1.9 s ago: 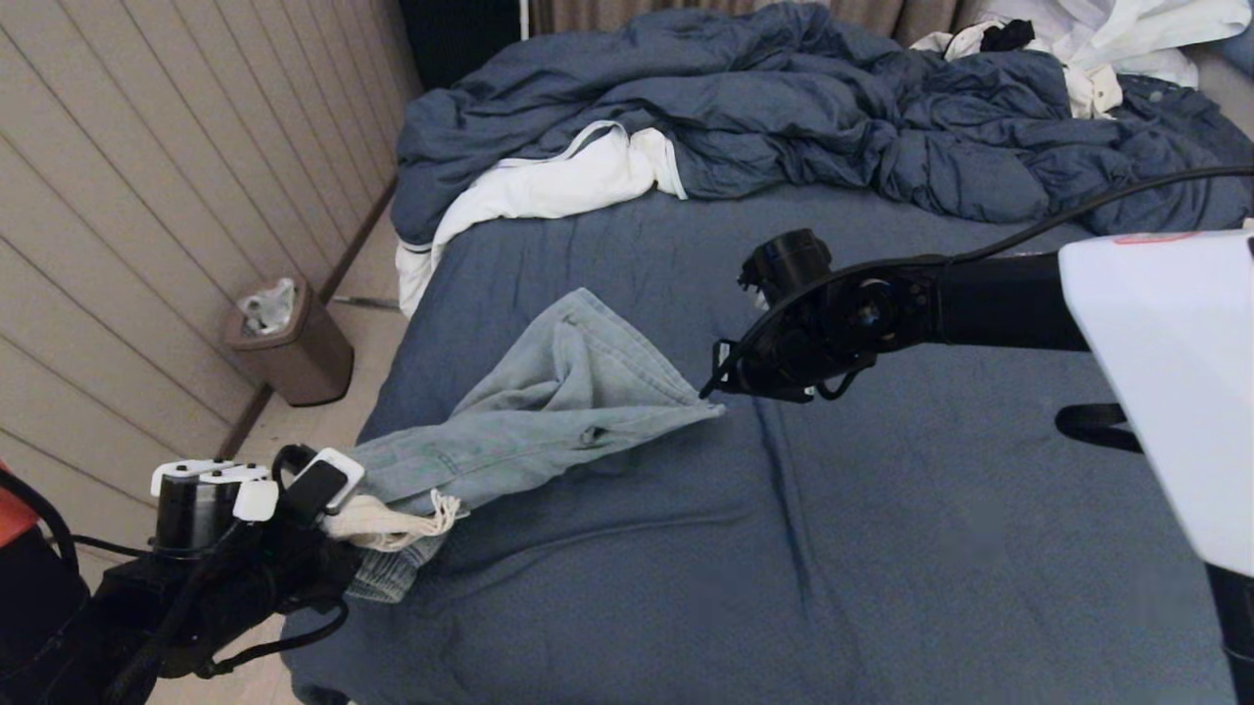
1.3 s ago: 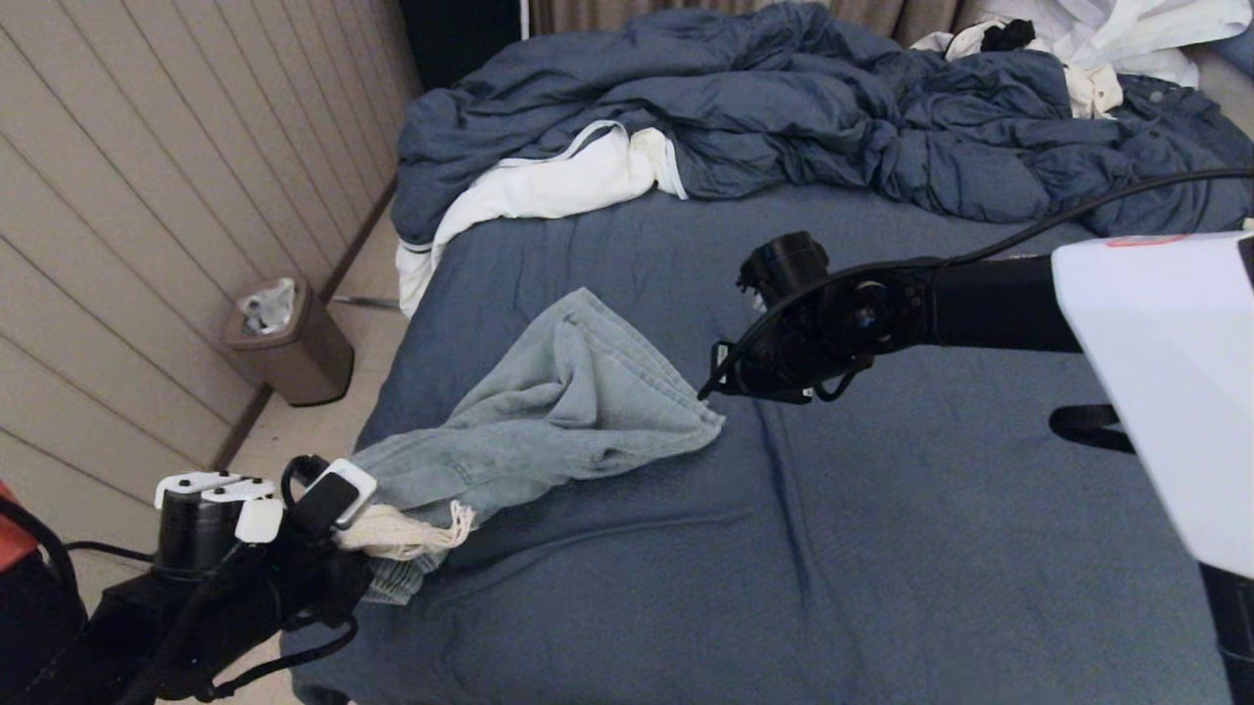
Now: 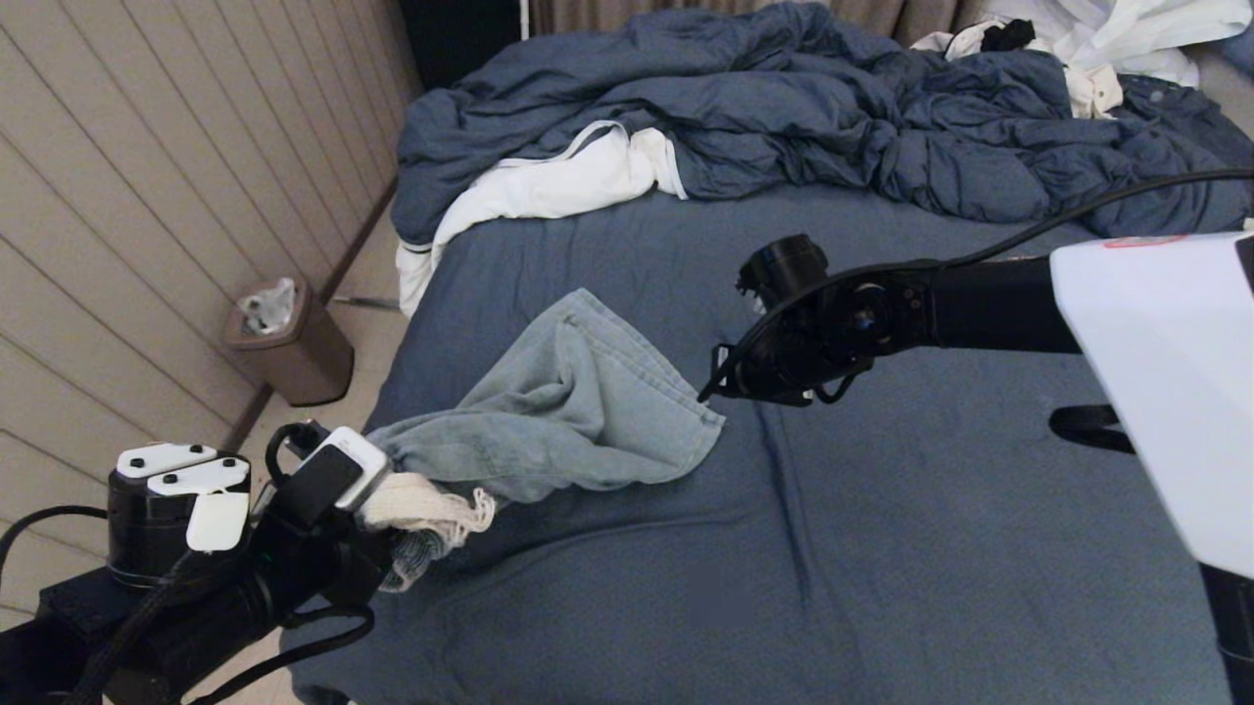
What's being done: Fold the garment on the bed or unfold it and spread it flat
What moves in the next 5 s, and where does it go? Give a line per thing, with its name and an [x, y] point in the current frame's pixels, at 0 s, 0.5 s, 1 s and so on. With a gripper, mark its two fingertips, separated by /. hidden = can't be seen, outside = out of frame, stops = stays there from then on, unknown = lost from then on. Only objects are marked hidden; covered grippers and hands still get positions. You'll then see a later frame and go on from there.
robot's left gripper: [367, 489]/[411, 522] [351, 476]/[422, 528] [325, 404]/[387, 423] [330, 399]/[332, 398] [312, 434]/[313, 433] [333, 453]/[335, 452] [337, 457]/[339, 456] stops
robot's right gripper: [726, 396]/[729, 396] [726, 395]/[729, 396] [726, 396]/[728, 397] [718, 385]/[720, 386] [681, 359]/[683, 359] [684, 364]/[686, 364] [658, 380]/[694, 380] [651, 394]/[704, 393] [657, 411]/[698, 410] [673, 410]/[681, 410] [695, 403]/[703, 404]

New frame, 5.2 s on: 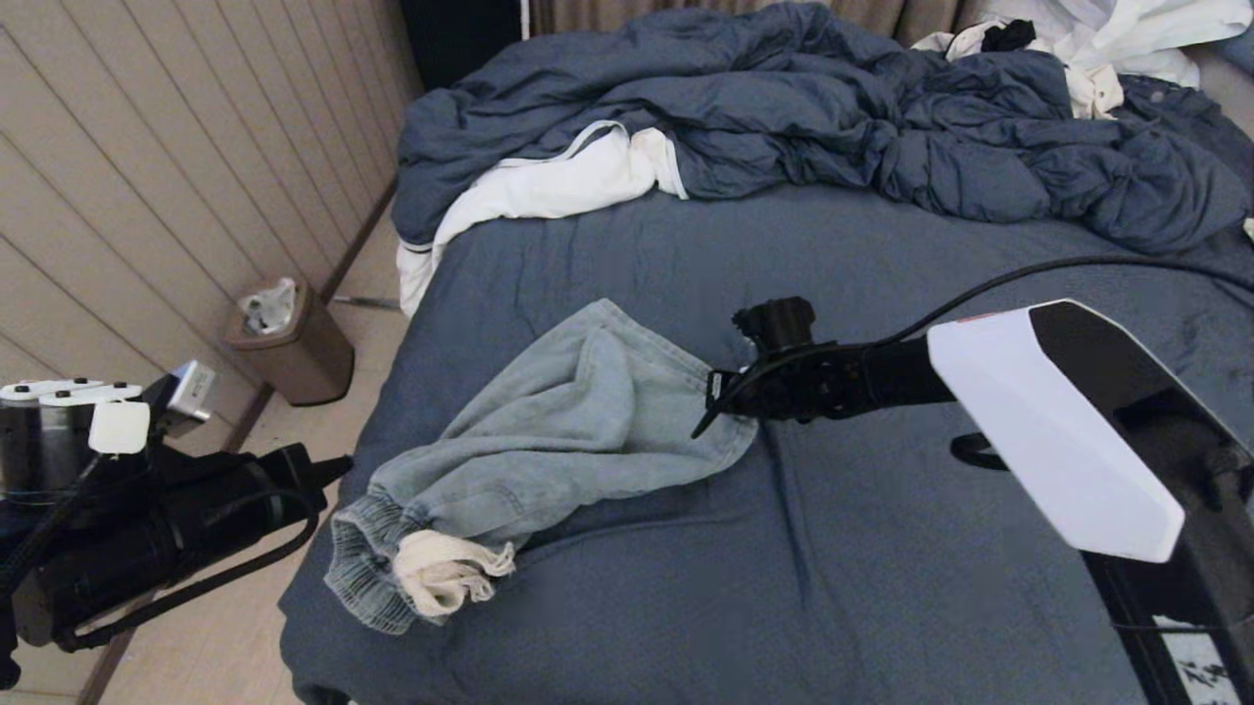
light blue denim shorts: [539, 460] [600, 466] [662, 501] [676, 512] [684, 519] stops
robot's left gripper: [347, 469]/[348, 469] [362, 483]/[363, 482] [369, 489]/[370, 489] [369, 493]/[370, 492] [374, 498]/[376, 497] [376, 480]/[378, 480] [397, 414]/[398, 413] [419, 451]/[421, 451] [429, 472]/[430, 472] stops
robot's right gripper: [723, 402]/[731, 402] [801, 435]/[810, 437] [879, 516]/[888, 518] [904, 574]/[914, 576] [890, 555]/[941, 565] [873, 421]/[931, 434] [825, 383]/[828, 383] [798, 400]/[811, 401] [760, 421]/[812, 423] [757, 437]/[800, 438] [777, 424]/[780, 424]

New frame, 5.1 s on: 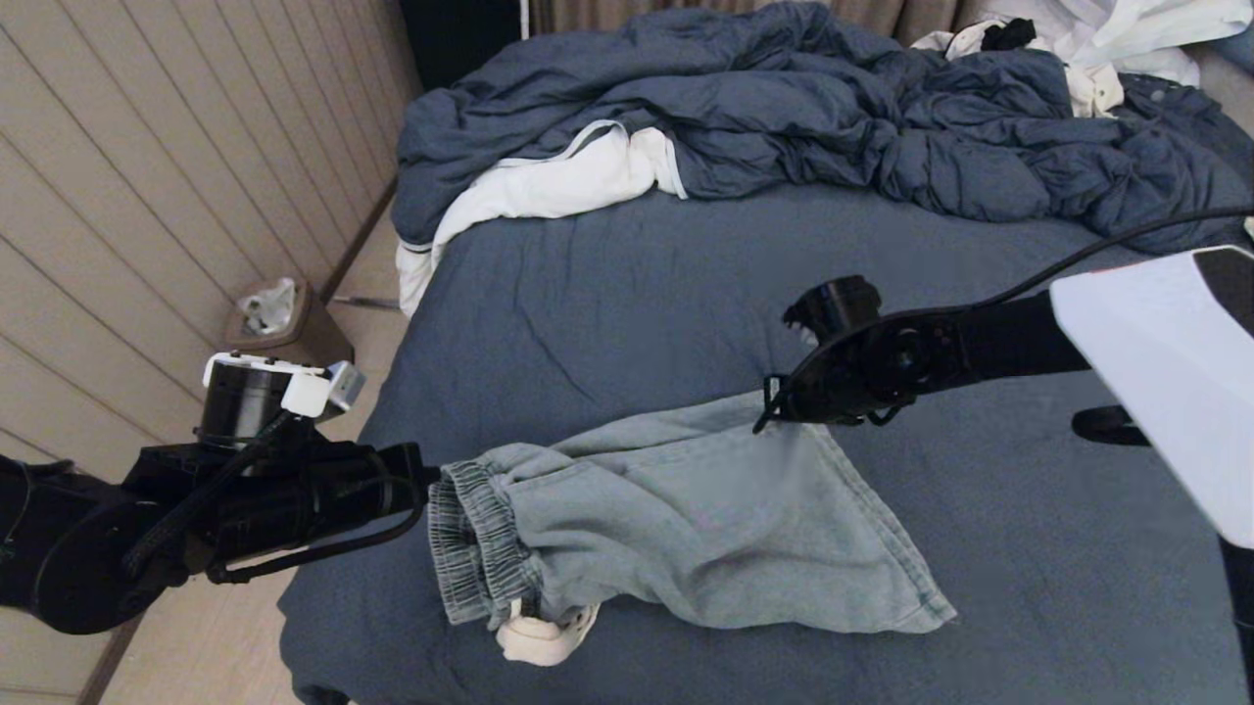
robot's left gripper: [435, 480]/[437, 479] [432, 467]/[433, 467] [431, 461]/[433, 460] [431, 461]/[433, 460] [425, 453]/[427, 452] [476, 414]/[478, 413] [603, 463]/[605, 463] [621, 516]/[623, 515] [564, 519]/[566, 519] [512, 499]/[513, 499] [505, 496]/[507, 496]
robot's right gripper: [780, 415]/[784, 415] [802, 371]/[806, 371] [814, 372]/[817, 373] [804, 383]/[825, 385] [797, 351]/[846, 360] [771, 390]/[774, 391] [710, 437]/[712, 437] [709, 466]/[711, 466] [717, 476]/[719, 476] [761, 469]/[763, 469] [826, 450]/[828, 451]

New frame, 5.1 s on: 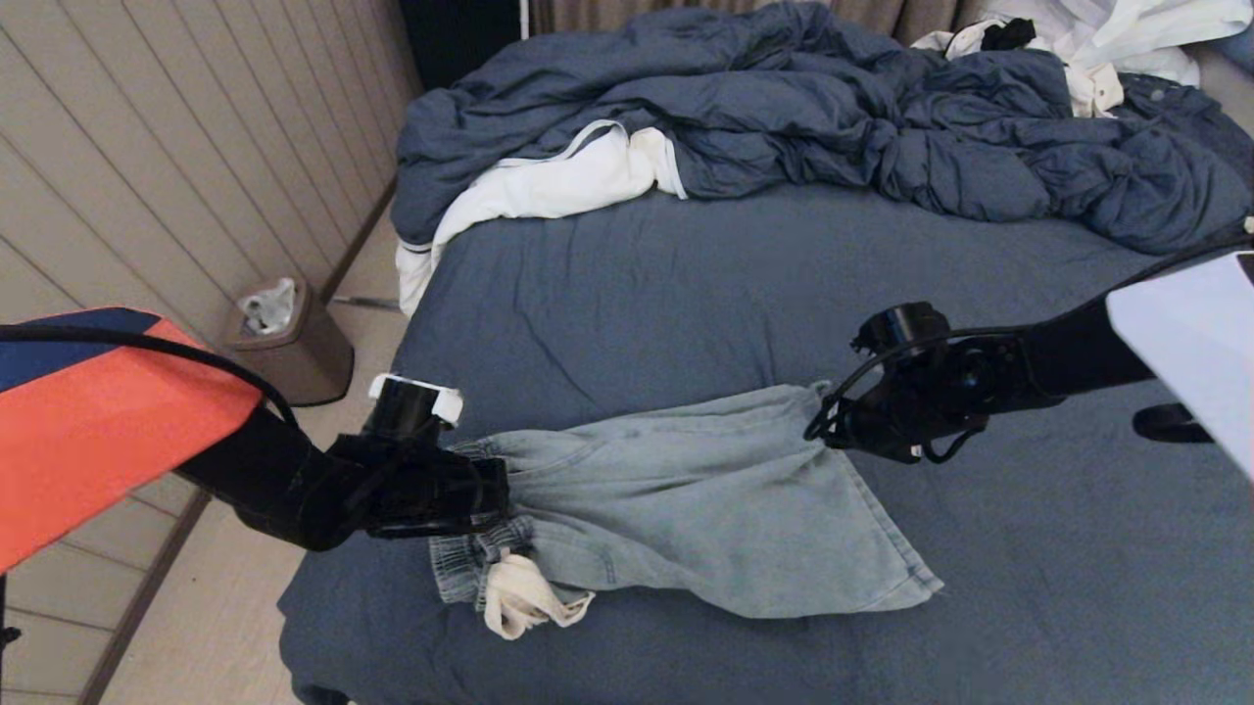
robot's left gripper: [504, 494]/[506, 493] [489, 451]/[491, 451] [389, 438]/[433, 424] [368, 452]/[436, 429] [416, 483]/[487, 458] [428, 506]/[502, 484] [441, 522]/[517, 506] [468, 531]/[544, 518] [473, 532]/[549, 519] stops
robot's right gripper: [831, 448]/[833, 448] [851, 439]/[854, 440] [840, 455]/[880, 468] [817, 465]/[878, 482] [808, 467]/[876, 487] [807, 466]/[878, 487] [807, 467]/[879, 488] [803, 472]/[876, 493] [801, 475]/[875, 496] [803, 482]/[877, 502] [806, 491]/[867, 506]

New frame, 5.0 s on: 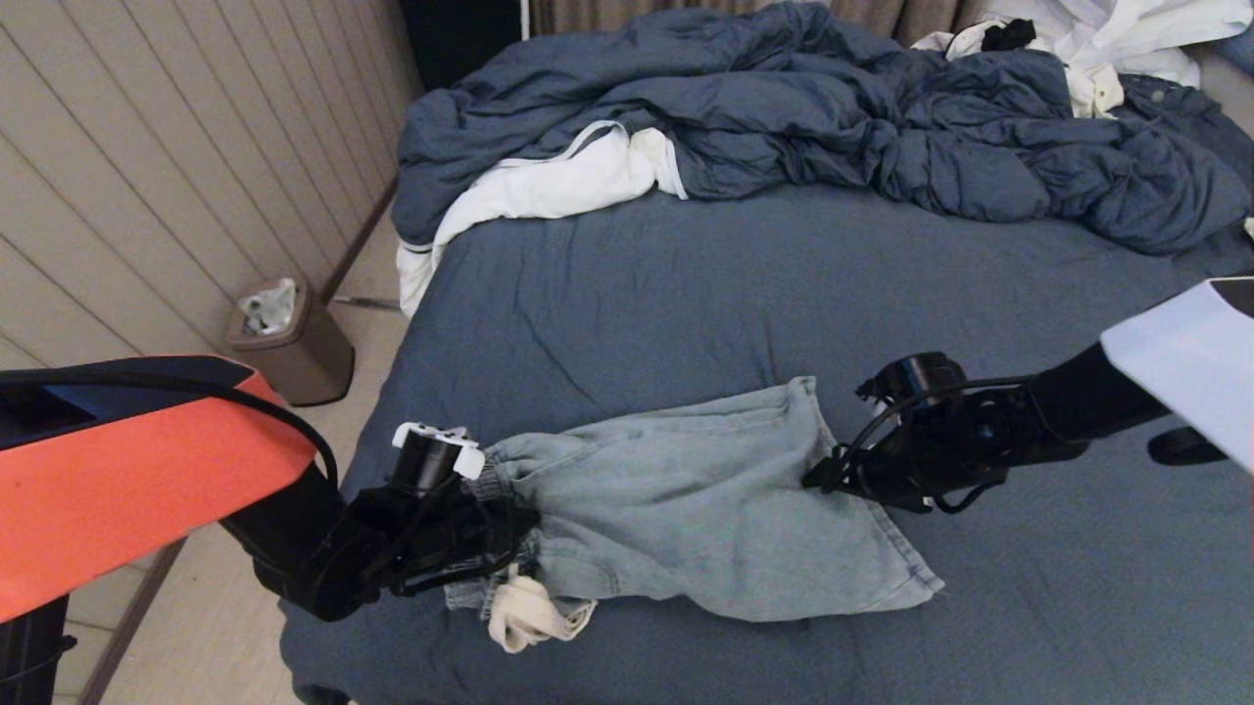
light blue denim shorts: [684, 509] [684, 509] [684, 507] [686, 505] [687, 505] [689, 505] [690, 505] [690, 505] [690, 505] [698, 504] [738, 500]
robot's left gripper: [479, 532]/[542, 521] [503, 525]/[520, 522] [503, 518]/[520, 515] [493, 519]/[510, 516] [488, 527]/[506, 524] [487, 523]/[505, 520] [475, 512]/[530, 502] [405, 460]/[477, 439] [389, 456]/[466, 432] [388, 460]/[466, 435] [390, 468]/[469, 442]
robot's right gripper: [806, 491]/[867, 506] [832, 497]/[836, 499] [837, 493]/[842, 494] [859, 491]/[865, 492] [868, 489]/[873, 490] [871, 489]/[876, 491] [868, 492]/[873, 493] [863, 493]/[868, 494] [860, 494]/[865, 494] [860, 490]/[865, 491] [901, 470]/[906, 471]

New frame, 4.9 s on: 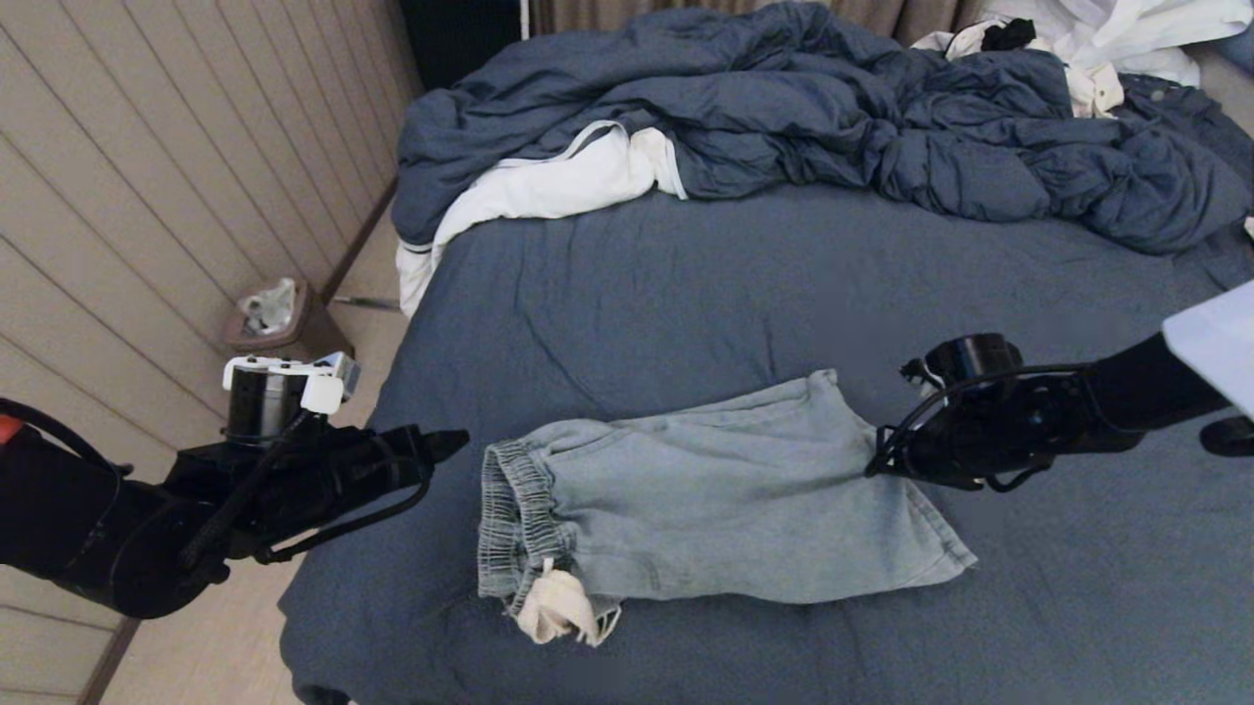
light blue denim shorts: [717, 501] [796, 496] [843, 485] [815, 489] [777, 494] [740, 500] [732, 503] [727, 505] [727, 505] [727, 506] [727, 523]
robot's left gripper: [389, 465]/[468, 440] [390, 472]/[469, 448] [396, 476]/[475, 452] [403, 481]/[483, 459] [403, 482]/[484, 460] [409, 489]/[490, 469] stops
robot's right gripper: [891, 472]/[896, 473] [964, 472]/[970, 473] [1012, 427]/[1018, 428] [864, 392]/[870, 392] [752, 425]/[758, 423] [672, 468]/[678, 466] [641, 496]/[659, 489] [612, 484]/[674, 461] [708, 449]/[749, 440] [762, 488]/[765, 488] [683, 566]/[686, 564]

